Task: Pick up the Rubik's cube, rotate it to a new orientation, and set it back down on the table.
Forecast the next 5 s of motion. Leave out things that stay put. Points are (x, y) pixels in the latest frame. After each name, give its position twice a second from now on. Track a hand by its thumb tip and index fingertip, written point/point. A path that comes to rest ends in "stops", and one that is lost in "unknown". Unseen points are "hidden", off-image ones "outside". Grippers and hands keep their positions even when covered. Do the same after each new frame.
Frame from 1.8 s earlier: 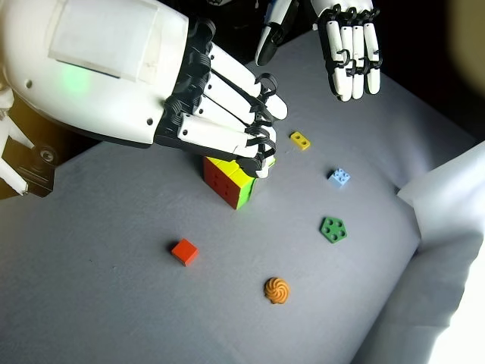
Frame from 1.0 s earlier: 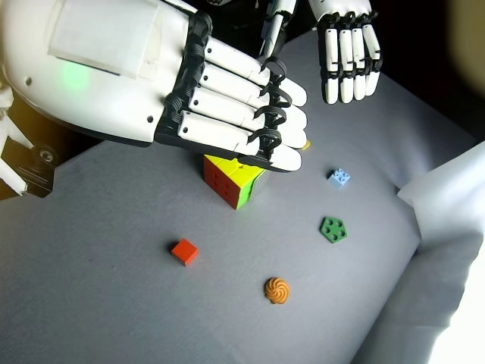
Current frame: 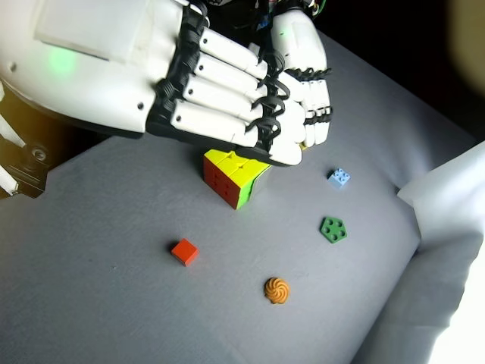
Rubik's cube: (236, 169) (236, 169) (236, 169) (236, 169) (236, 169) (236, 169) (236, 169) (235, 168) (234, 166) (238, 162) (242, 155)
left robot hand: (217, 49)/(300, 96) (216, 43)/(299, 87) (215, 38)/(299, 78) (215, 36)/(298, 77) (215, 36)/(298, 78) (214, 36)/(297, 78) (214, 36)/(297, 79) (214, 36)/(297, 78) (196, 54)/(272, 88) (181, 74)/(249, 102) (170, 102)/(235, 114)
right robot hand: (239, 94)/(290, 146) (233, 110)/(284, 161) (226, 126)/(277, 176) (223, 133)/(275, 185) (221, 138)/(273, 192) (219, 143)/(271, 199) (218, 144)/(270, 198) (220, 144)/(258, 190) (221, 137)/(259, 189) (227, 125)/(265, 186) (233, 112)/(272, 182)

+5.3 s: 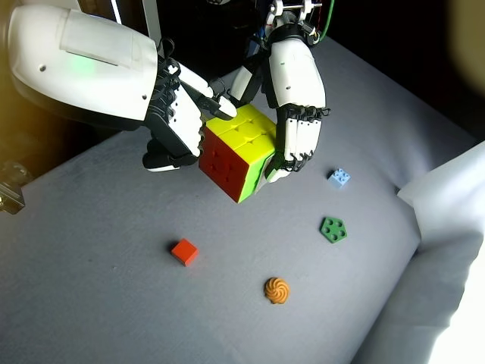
Rubik's cube: (240, 152) (242, 152) (244, 151) (246, 150) (247, 151) (247, 151) (248, 151) (248, 151) (253, 151) (260, 153) (262, 153)
left robot hand: (165, 121)/(233, 114) (164, 126)/(232, 111) (163, 131)/(232, 108) (163, 136)/(232, 108) (164, 140)/(232, 111) (164, 143)/(232, 114) (159, 143)/(229, 117) (154, 148)/(221, 125) (151, 155)/(214, 140) (155, 161)/(217, 149) (163, 163)/(221, 153)
right robot hand: (230, 108)/(271, 180) (232, 108)/(273, 179) (234, 108)/(276, 179) (235, 108)/(278, 178) (234, 108)/(278, 179) (234, 109)/(279, 179) (232, 112)/(278, 179) (231, 116)/(280, 179) (234, 122)/(288, 179) (240, 122)/(296, 179) (242, 120)/(298, 179)

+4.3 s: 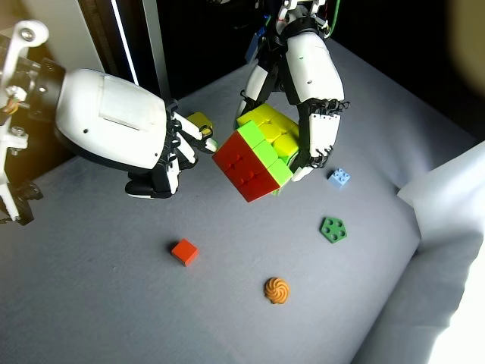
Rubik's cube: (259, 152) (262, 153) (264, 153) (266, 153) (267, 153) (268, 152) (264, 152) (253, 152) (244, 155) (241, 161) (239, 161)
left robot hand: (152, 160)/(215, 148) (160, 162)/(220, 151) (167, 164)/(224, 155) (174, 162)/(229, 152) (180, 154)/(234, 140) (182, 145)/(239, 129) (180, 138)/(250, 110) (167, 126)/(268, 91) (159, 118)/(280, 79) (162, 119)/(281, 80) (163, 120)/(281, 80)
right robot hand: (239, 122)/(295, 179) (241, 121)/(297, 179) (243, 120)/(299, 178) (244, 119)/(301, 178) (245, 118)/(303, 178) (246, 118)/(303, 177) (244, 117)/(298, 177) (235, 116)/(285, 179) (229, 120)/(272, 182) (228, 129)/(263, 186) (229, 130)/(258, 188)

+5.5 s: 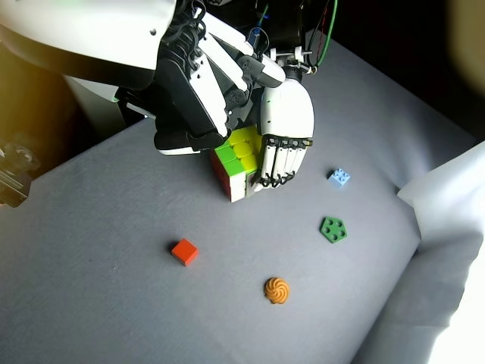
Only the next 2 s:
Rubik's cube: (238, 162) (234, 166) stops
right robot hand: (230, 130)/(254, 189) (229, 125)/(259, 195) (229, 122)/(267, 200) (234, 114)/(280, 195) (254, 84)/(306, 169)

